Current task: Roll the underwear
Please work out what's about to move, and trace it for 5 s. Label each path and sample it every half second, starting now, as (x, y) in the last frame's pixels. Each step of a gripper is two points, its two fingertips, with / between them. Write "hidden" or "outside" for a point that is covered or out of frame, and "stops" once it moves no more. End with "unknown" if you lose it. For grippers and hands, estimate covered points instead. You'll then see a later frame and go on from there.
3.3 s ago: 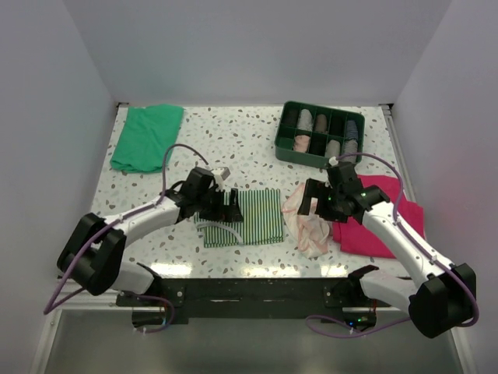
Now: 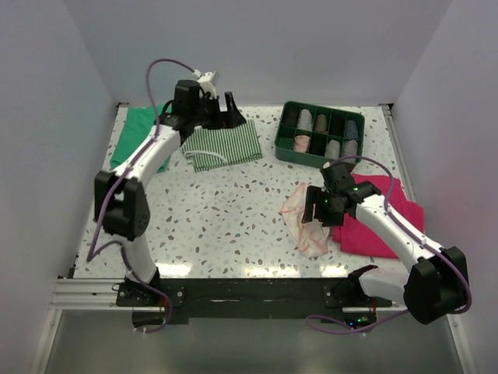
cream underwear with pink trim: (307, 221) (307, 221) (307, 221) (276, 204) (239, 193) (223, 213) (243, 238) stops
robot's left gripper: (225, 122)/(245, 121) (221, 172)/(241, 173) (217, 177)/(238, 178) (208, 178)/(230, 179) (173, 175)/(200, 171) (167, 170)/(195, 165) (199, 190)/(222, 190) (218, 207)/(238, 209) (231, 198)/(252, 202) (236, 205)/(253, 210) (243, 210)/(249, 211)
robot's right gripper: (303, 221)/(321, 224) (303, 238)/(319, 240) (305, 240)/(314, 240) (293, 216)/(293, 216) (228, 176)/(228, 176) (269, 231)/(269, 231) (280, 241)/(281, 241) (278, 239)/(282, 238) (297, 240)/(307, 243) (287, 242)/(296, 245) (284, 247)/(294, 250)

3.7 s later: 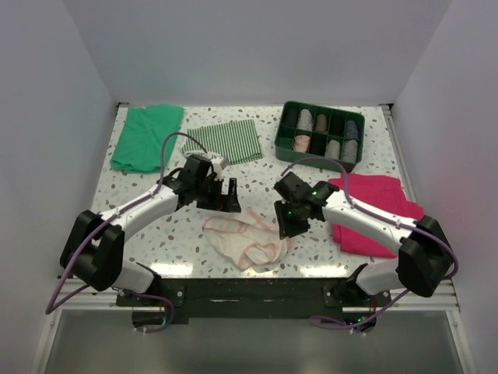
cream underwear with pink trim: (246, 238) (246, 238) (246, 238) (246, 238) (248, 227) (250, 198) (246, 200) (244, 213) (247, 215) (244, 224) (246, 228)
robot's left gripper: (219, 207)/(240, 210) (234, 197)/(253, 203) (238, 207)/(253, 212) (244, 209)/(247, 210) (243, 191)/(243, 191) (208, 164)/(208, 164) (203, 177)/(203, 177) (198, 184)/(198, 184) (211, 182)/(211, 182) (204, 215)/(204, 215) (201, 223)/(208, 221)
robot's right gripper: (281, 236)/(288, 235) (292, 243)/(302, 246) (286, 244)/(295, 248) (284, 247)/(291, 250) (290, 222)/(290, 222) (297, 203)/(297, 203) (287, 206)/(288, 206) (283, 196)/(284, 196) (280, 195)/(281, 194) (277, 239)/(277, 239) (272, 239)/(284, 236)

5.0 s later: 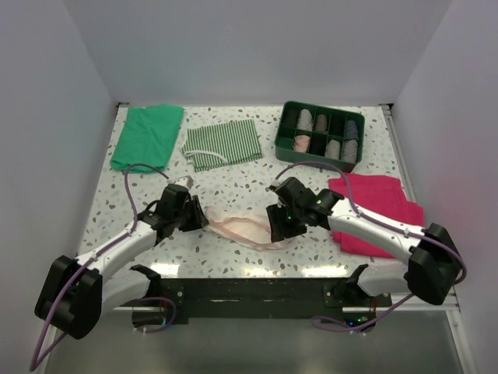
robot's left gripper: (201, 223)/(207, 221) (200, 216)/(211, 214) (207, 221)/(217, 220) (202, 229)/(211, 228) (203, 225)/(213, 224) (204, 226)/(213, 225) (205, 233)/(215, 232) (205, 235)/(214, 235) (207, 236)/(214, 236) (210, 237)/(212, 237) (210, 233)/(211, 233)
robot's right gripper: (272, 240)/(284, 236) (273, 236)/(282, 234) (274, 241)/(280, 239) (278, 242)/(284, 241) (274, 245)/(282, 242) (267, 239)/(273, 237) (271, 243)/(279, 240) (277, 241)/(286, 239) (277, 238)/(287, 236) (284, 239)/(284, 239) (278, 227)/(283, 226)

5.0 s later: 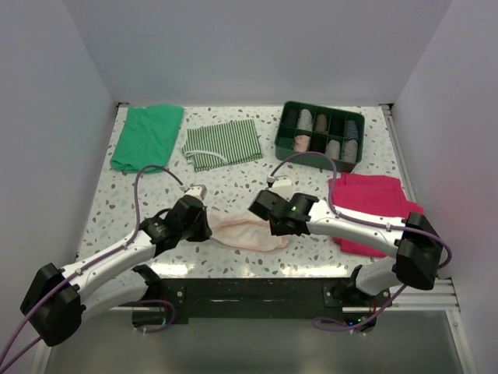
cream underwear with pink trim: (247, 230) (247, 230) (247, 230) (247, 229) (247, 229) (247, 229) (247, 229) (247, 229) (247, 229) (249, 228) (234, 220)
robot's left gripper: (210, 232)/(211, 232) (210, 232)/(210, 232) (210, 232)/(210, 232) (209, 231)/(209, 231) (209, 231)/(209, 231) (211, 231)/(212, 231) (212, 231)/(212, 231) (212, 232)/(212, 232) (211, 232)/(212, 232) (211, 216)/(211, 216) (192, 188)/(192, 188)
robot's right gripper: (278, 226)/(285, 225) (283, 233)/(291, 232) (278, 229)/(278, 229) (289, 231)/(289, 231) (293, 231)/(298, 231) (281, 237)/(285, 236) (284, 239)/(290, 238) (285, 242)/(290, 241) (286, 237)/(286, 237) (276, 229)/(276, 229) (267, 222)/(267, 222)

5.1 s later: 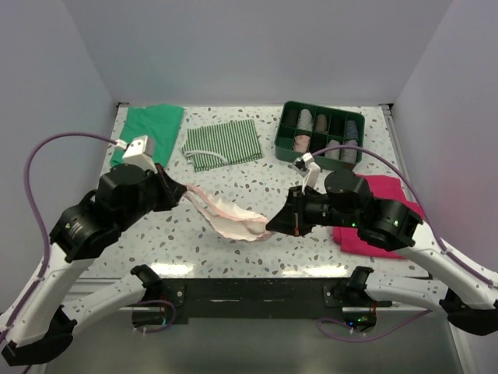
cream underwear with pink trim: (230, 217) (257, 224) (258, 214) (258, 209) stops
robot's left gripper: (186, 187)/(186, 187) (210, 195)/(210, 195) (215, 188)/(215, 188) (208, 176)/(220, 177) (203, 175)/(221, 175) (220, 185)/(231, 186) (215, 206)/(224, 206) (211, 205)/(217, 206) (217, 193)/(224, 193) (224, 199)/(226, 199) (222, 207)/(223, 207)
robot's right gripper: (267, 225)/(267, 225) (289, 198)/(289, 198) (292, 193)/(292, 193) (296, 190)/(298, 190) (293, 184)/(296, 184) (287, 188)/(287, 188) (293, 188)/(293, 188) (296, 186)/(296, 186) (292, 185)/(292, 185) (290, 188)/(290, 188) (277, 200)/(277, 200)

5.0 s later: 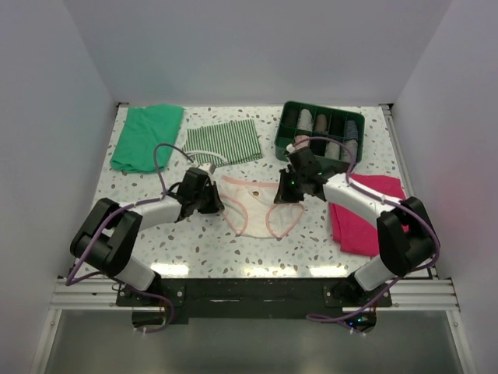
cream underwear with pink trim: (259, 206) (254, 213) (249, 219) (248, 221) (249, 221) (250, 218) stops
robot's left gripper: (222, 207)/(223, 207) (219, 212)/(220, 212) (211, 222)/(212, 222) (207, 224)/(209, 224) (212, 227)/(215, 227) (215, 231)/(217, 231) (214, 228)/(216, 228) (212, 192)/(221, 191) (213, 202)/(217, 201) (208, 206)/(211, 206) (212, 192)/(217, 191)
robot's right gripper: (275, 201)/(275, 201) (273, 229)/(273, 229) (265, 248)/(265, 248) (269, 202)/(270, 202) (259, 202)/(259, 202) (262, 197)/(262, 197) (264, 193)/(264, 193) (261, 187)/(263, 187) (269, 206)/(269, 206) (275, 215)/(275, 215) (284, 187)/(284, 187)

